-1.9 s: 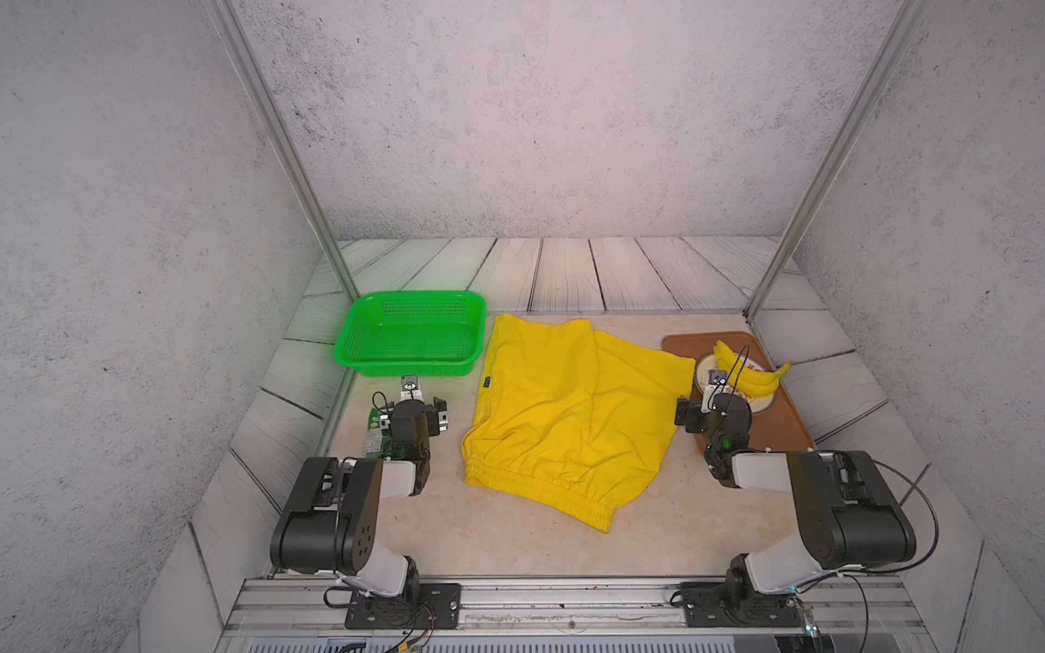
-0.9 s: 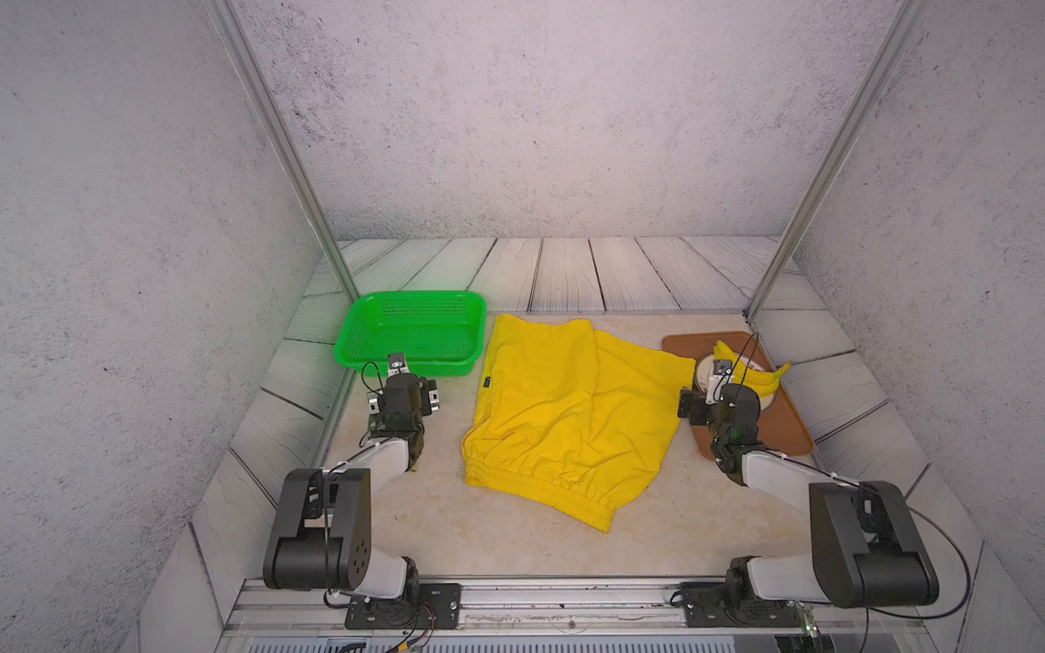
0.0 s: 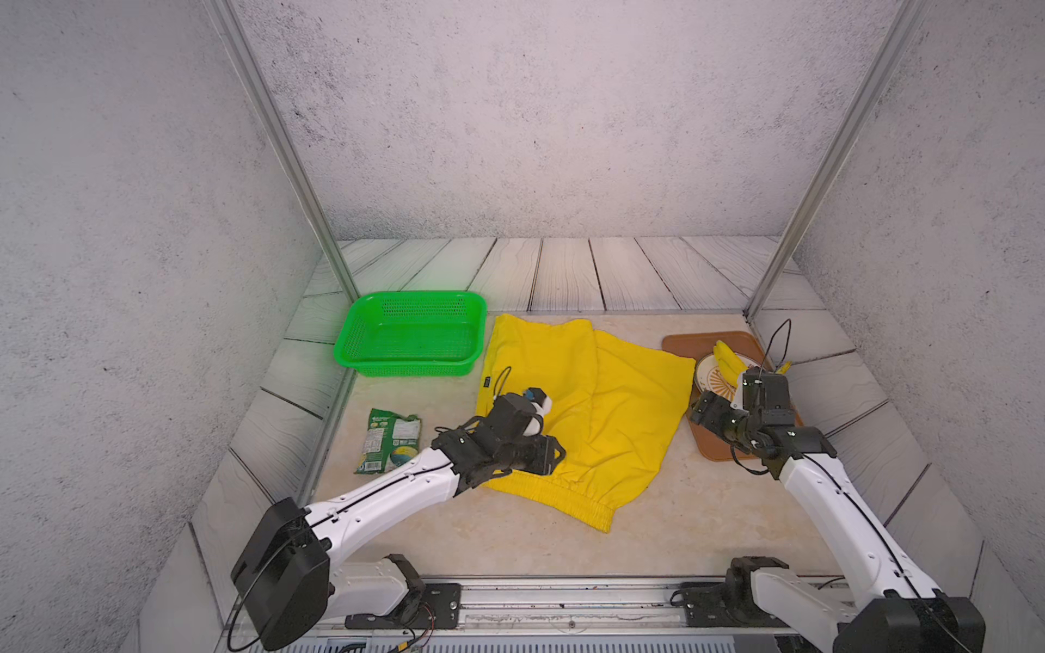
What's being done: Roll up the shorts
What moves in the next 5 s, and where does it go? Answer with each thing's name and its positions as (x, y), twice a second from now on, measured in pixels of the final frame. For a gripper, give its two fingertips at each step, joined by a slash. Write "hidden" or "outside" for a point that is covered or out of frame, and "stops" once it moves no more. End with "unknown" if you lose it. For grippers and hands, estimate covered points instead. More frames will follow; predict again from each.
yellow shorts: (572, 416) (572, 416) (570, 416) (559, 412) (546, 409) (544, 408) (561, 411) (590, 416) (593, 417) (587, 413) (596, 401)
robot's left gripper: (547, 450)/(563, 453) (610, 509)/(628, 527) (598, 515)/(611, 529) (563, 513)/(565, 516) (529, 515)/(531, 518) (520, 508)/(523, 510) (538, 512)/(540, 514) (558, 517)/(560, 519) (512, 476)/(515, 476) (498, 473)/(500, 472) (505, 452)/(508, 452)
robot's right gripper: (691, 405)/(724, 425) (685, 424)/(718, 444) (683, 424)/(716, 444) (677, 416)/(707, 437) (663, 409)/(686, 427) (666, 409)/(673, 415) (709, 378)/(710, 379) (726, 346)/(727, 346) (649, 312)/(650, 312) (628, 324)/(629, 325) (679, 305)/(679, 305)

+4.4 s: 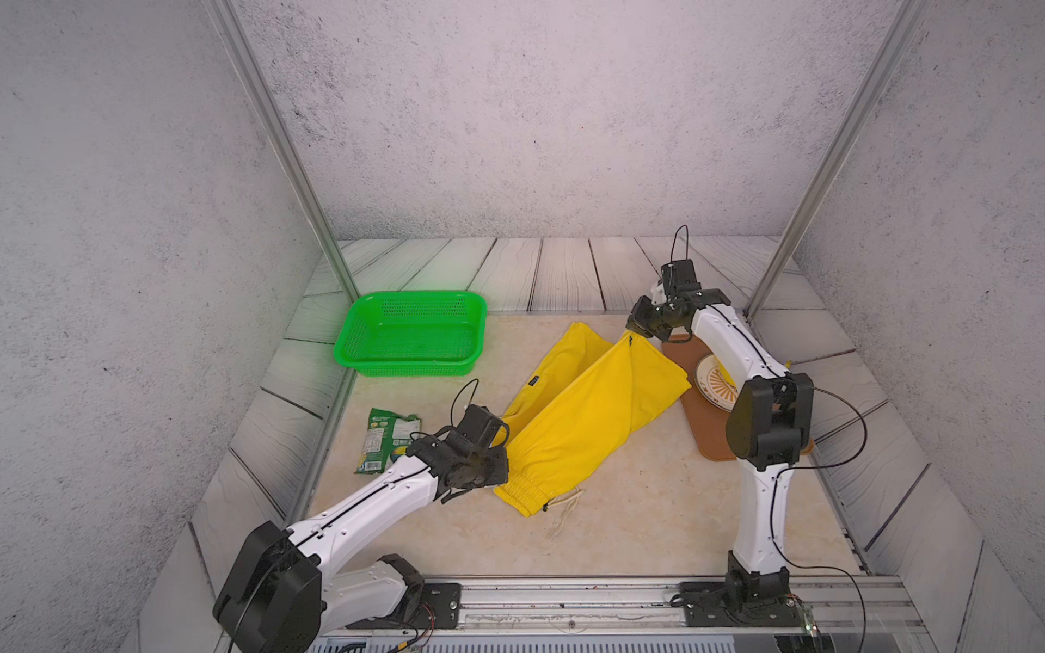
yellow shorts: (586, 415) (595, 403) (603, 393) (603, 416) (591, 424) stops
robot's left gripper: (498, 473)/(500, 472) (503, 456)/(506, 456) (528, 463)/(531, 463) (526, 483)/(528, 484) (504, 484)/(506, 484) (493, 487)/(502, 486) (475, 499)/(496, 497) (494, 511)/(496, 511) (516, 513)/(518, 513) stops
robot's right gripper: (629, 324)/(629, 325) (666, 309)/(666, 309) (720, 313)/(721, 313) (696, 315)/(696, 315) (640, 338)/(640, 338) (632, 323)/(641, 329) (624, 319)/(638, 327) (581, 341)/(597, 347) (574, 361)/(589, 365) (584, 367)/(584, 367) (557, 337)/(558, 338)

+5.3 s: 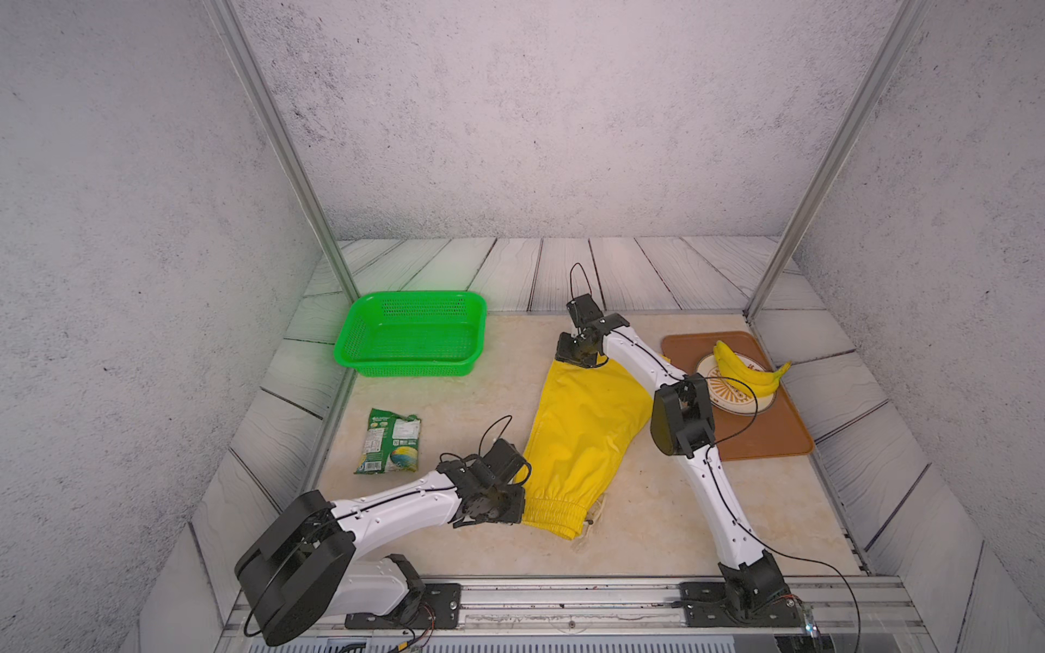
yellow shorts: (589, 429) (589, 428) (589, 428) (588, 428) (587, 423) (578, 411) (575, 402) stops
robot's left gripper: (515, 514)/(518, 515) (514, 520)/(516, 520) (514, 519)/(516, 519) (509, 499)/(511, 499) (501, 513)/(509, 514) (530, 501)/(533, 501) (532, 491)/(537, 492) (524, 493)/(536, 494) (520, 482)/(543, 481) (544, 480)/(546, 479) (542, 479)/(546, 479)
robot's right gripper: (554, 355)/(569, 359) (579, 378)/(595, 380) (571, 498)/(584, 496) (583, 488)/(599, 487) (594, 491)/(611, 492) (594, 440)/(609, 442) (599, 440)/(614, 438) (588, 483)/(597, 482) (586, 482)/(595, 482) (583, 479)/(593, 479) (583, 494)/(605, 480)

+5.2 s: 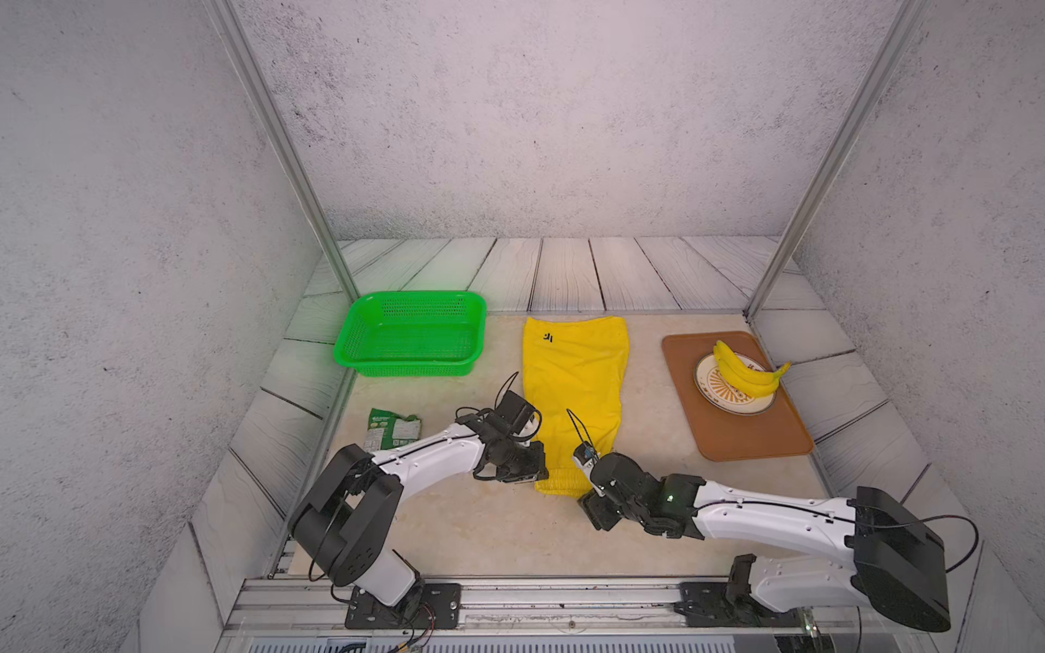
robot's left gripper: (542, 477)/(547, 476) (543, 478)/(547, 476) (543, 472)/(547, 471) (525, 482)/(541, 475) (497, 476)/(519, 467) (473, 462)/(493, 456) (492, 487)/(512, 483) (497, 469)/(521, 464) (503, 450)/(515, 447) (497, 479)/(520, 476) (510, 458)/(533, 455)
robot's right gripper: (579, 501)/(602, 481) (560, 510)/(583, 470) (573, 485)/(587, 463) (574, 485)/(577, 480) (558, 502)/(560, 496) (549, 496)/(552, 492) (547, 490)/(550, 489) (546, 482)/(550, 481) stops

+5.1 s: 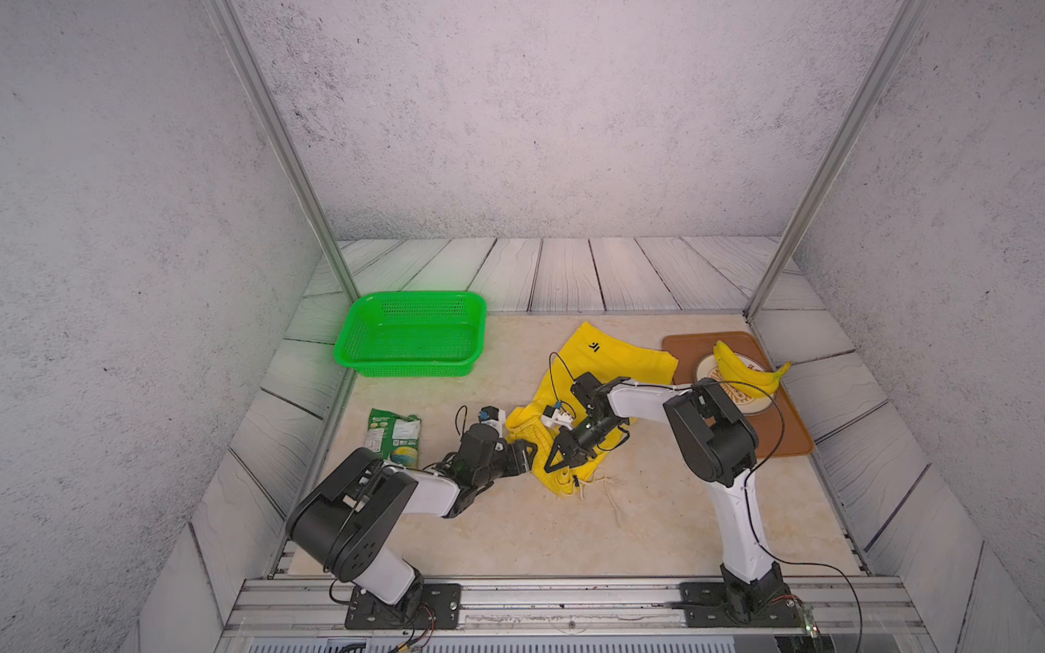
robot's left gripper: (513, 451)/(535, 447) (533, 435)/(534, 434) (529, 439)/(532, 438) (520, 446)/(522, 444) (512, 450)/(514, 448) (510, 452)/(513, 450) (511, 452)/(513, 450) (506, 455)/(514, 446) (485, 459)/(503, 441) (497, 449)/(499, 447) (473, 442)/(494, 422)
robot's right gripper: (545, 472)/(548, 473) (546, 463)/(548, 464) (562, 464)/(570, 462) (576, 464)/(585, 459) (555, 475)/(569, 456) (534, 501)/(545, 475) (536, 486)/(547, 462) (539, 476)/(541, 472) (533, 484)/(536, 480) (535, 484)/(537, 480) (541, 479)/(544, 477)

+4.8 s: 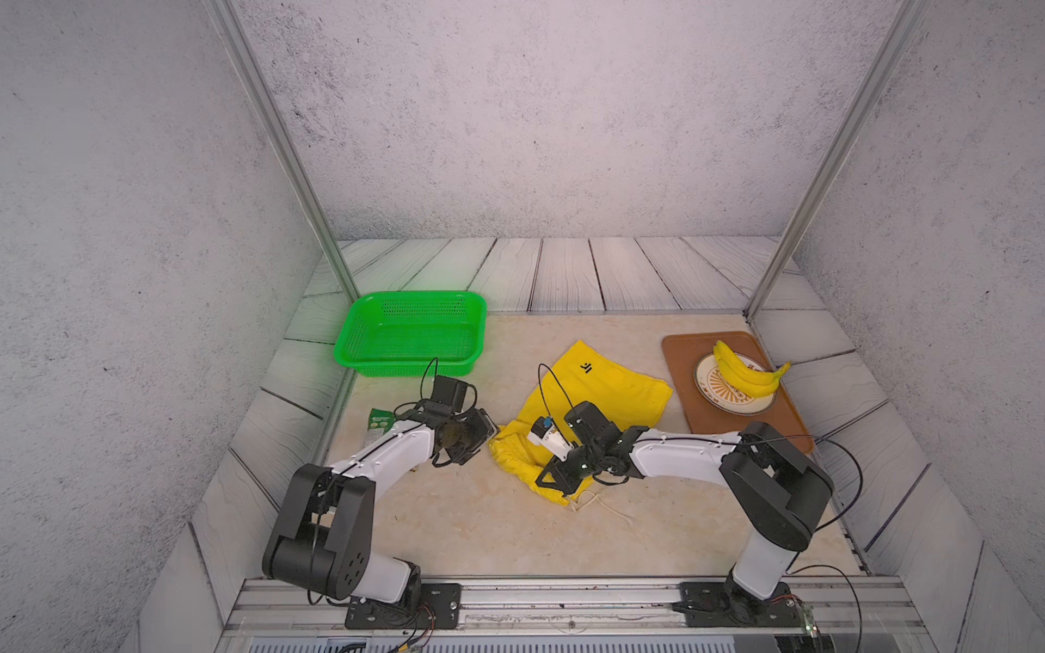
yellow shorts: (581, 416) (587, 414) (595, 413) (602, 413) (611, 413) stops
robot's left gripper: (480, 448)/(499, 430) (480, 445)/(501, 427) (509, 442)/(530, 428) (531, 425)/(541, 418) stops
robot's right gripper: (537, 483)/(539, 480) (555, 463)/(557, 463) (564, 458)/(565, 458) (570, 454)/(573, 455) (582, 460)/(589, 460) (577, 463)/(589, 455) (555, 481)/(576, 456) (546, 463)/(569, 433) (556, 472)/(577, 444) stops

